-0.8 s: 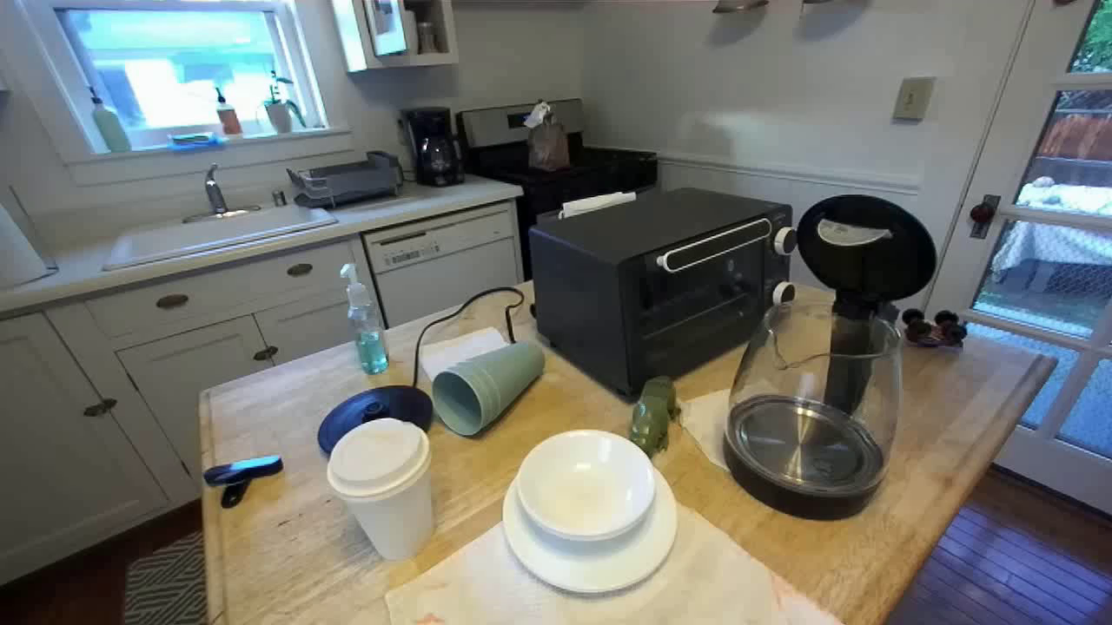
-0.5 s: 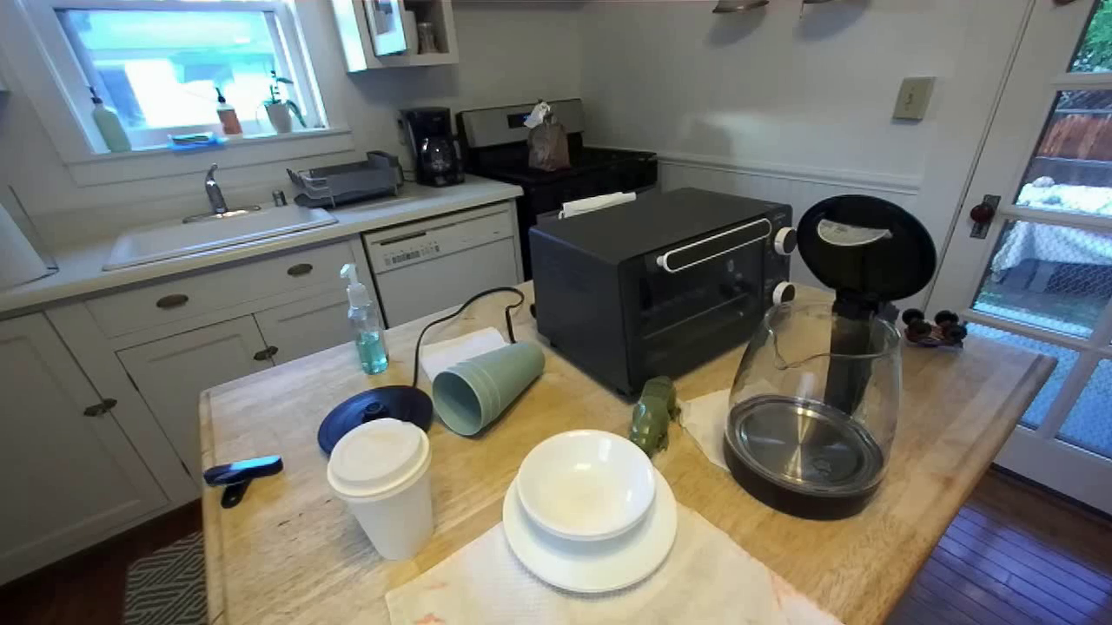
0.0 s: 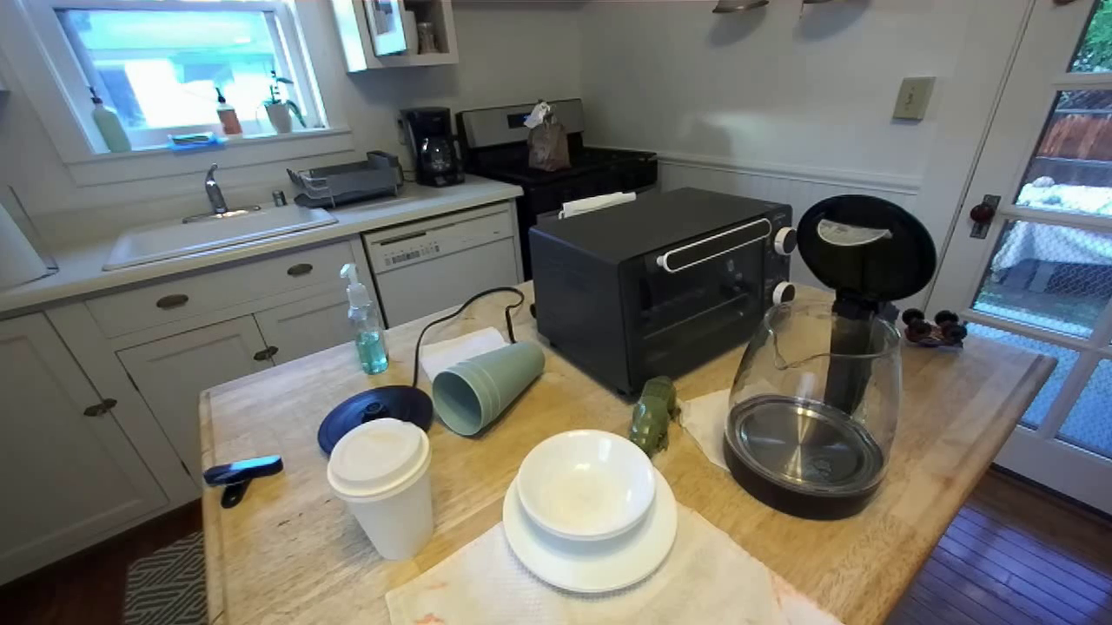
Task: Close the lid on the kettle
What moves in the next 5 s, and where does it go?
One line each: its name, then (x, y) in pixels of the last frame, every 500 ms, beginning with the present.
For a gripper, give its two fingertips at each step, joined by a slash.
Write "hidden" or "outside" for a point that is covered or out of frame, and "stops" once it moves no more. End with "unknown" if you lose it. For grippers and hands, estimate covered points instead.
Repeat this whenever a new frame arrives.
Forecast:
black kettle lid: (865, 248) (865, 248) (865, 248) (865, 248) (865, 248) (865, 248) (862, 256) (852, 271) (845, 284) (841, 296) (833, 318)
gripper: outside (1098, 149)/(1041, 150) (1080, 159)/(1016, 158) (1021, 198)/(935, 183) (915, 220)/(870, 202) (859, 207)/(859, 207) (853, 215)/(852, 214) (846, 238)/(845, 237) (846, 259)/(846, 258) (842, 269)/(841, 269) (841, 294)/(841, 294)

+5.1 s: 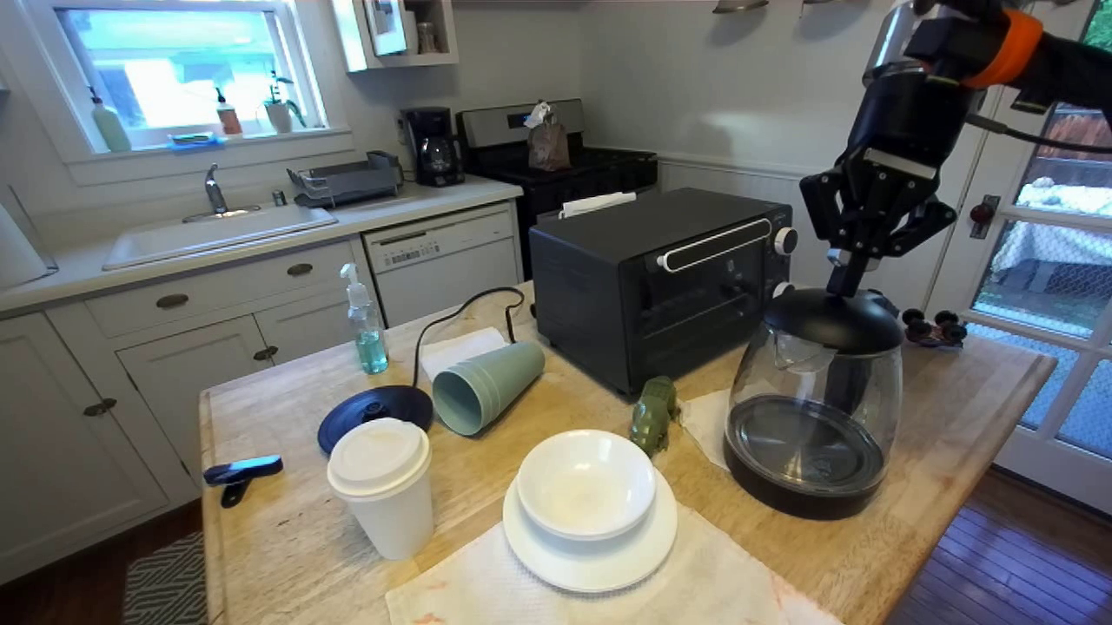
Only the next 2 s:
gripper: (842, 297)/(841, 297) (843, 301)/(842, 300) (859, 291)/(825, 284) (889, 215)/(815, 194) (913, 162)/(848, 148)

